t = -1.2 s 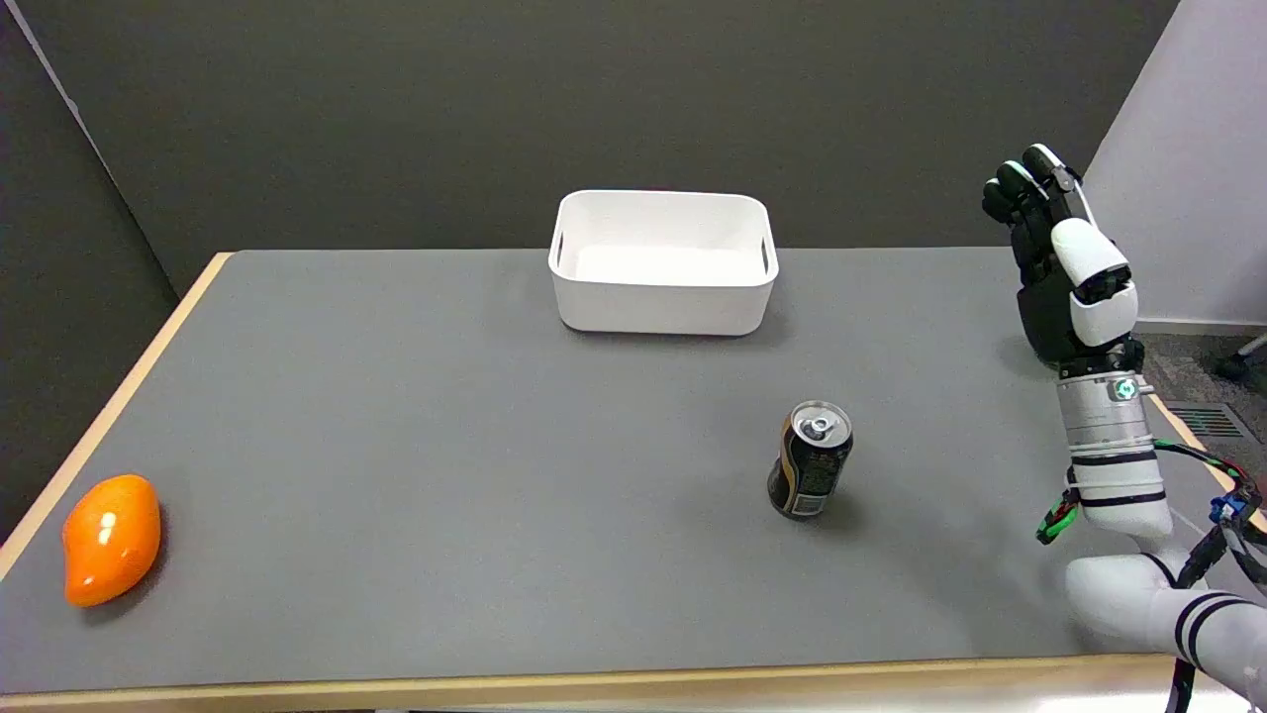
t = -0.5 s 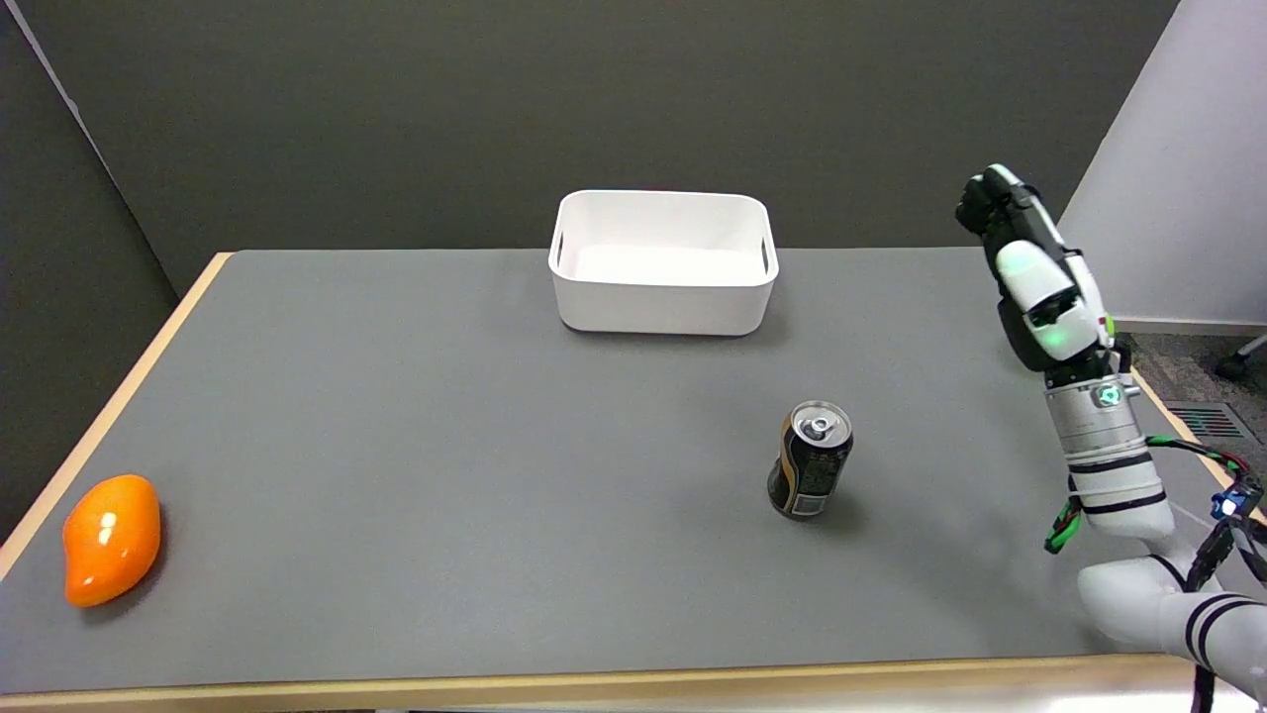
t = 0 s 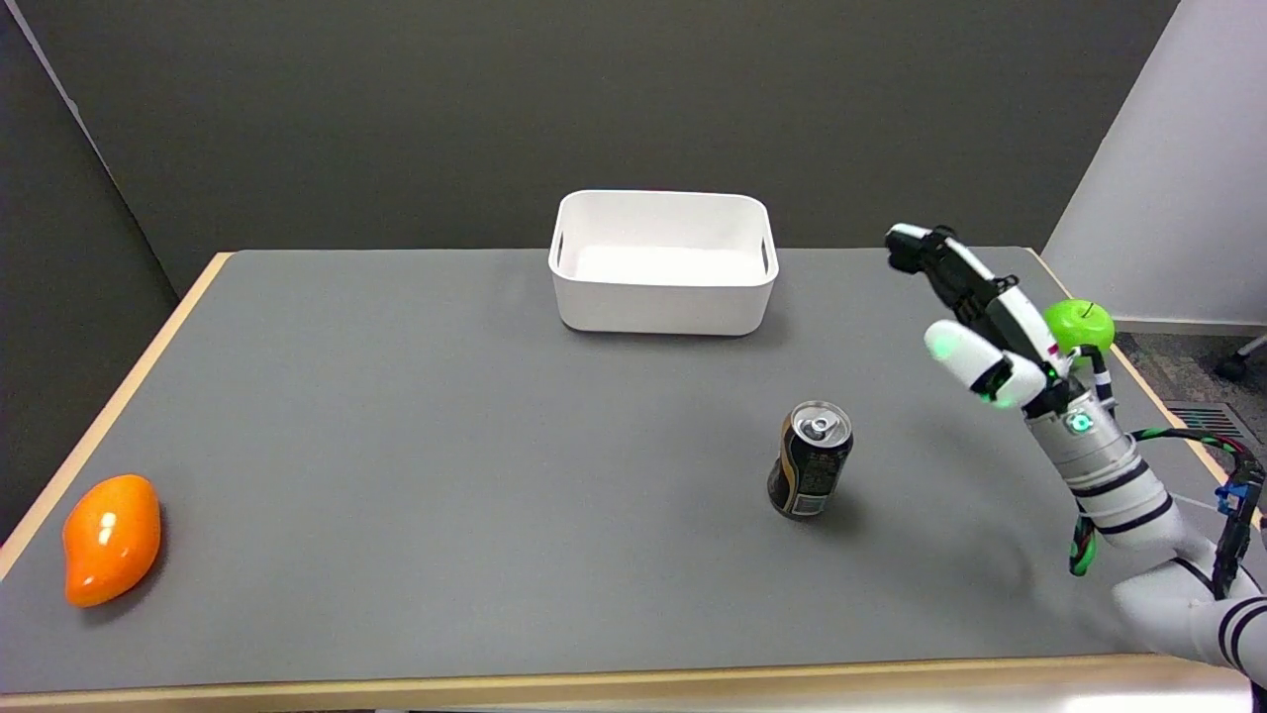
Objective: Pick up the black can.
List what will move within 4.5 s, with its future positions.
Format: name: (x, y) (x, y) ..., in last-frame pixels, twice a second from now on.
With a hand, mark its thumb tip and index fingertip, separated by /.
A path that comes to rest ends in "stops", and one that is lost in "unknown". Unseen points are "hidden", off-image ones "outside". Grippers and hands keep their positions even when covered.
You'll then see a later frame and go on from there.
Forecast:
black can: (810, 459) (810, 459) (810, 459) (810, 459) (810, 459) (806, 461) (798, 465) (800, 454) (806, 438) (812, 422)
white and black robot hand: (934, 333)/(893, 232) (927, 411)/(861, 304) (971, 399)/(915, 300) (946, 402)/(890, 325) (894, 412)/(831, 350) (852, 434)/(793, 367) (817, 463)/(772, 376) (800, 461)/(769, 379) (791, 447)/(772, 381) (781, 433)/(775, 382)

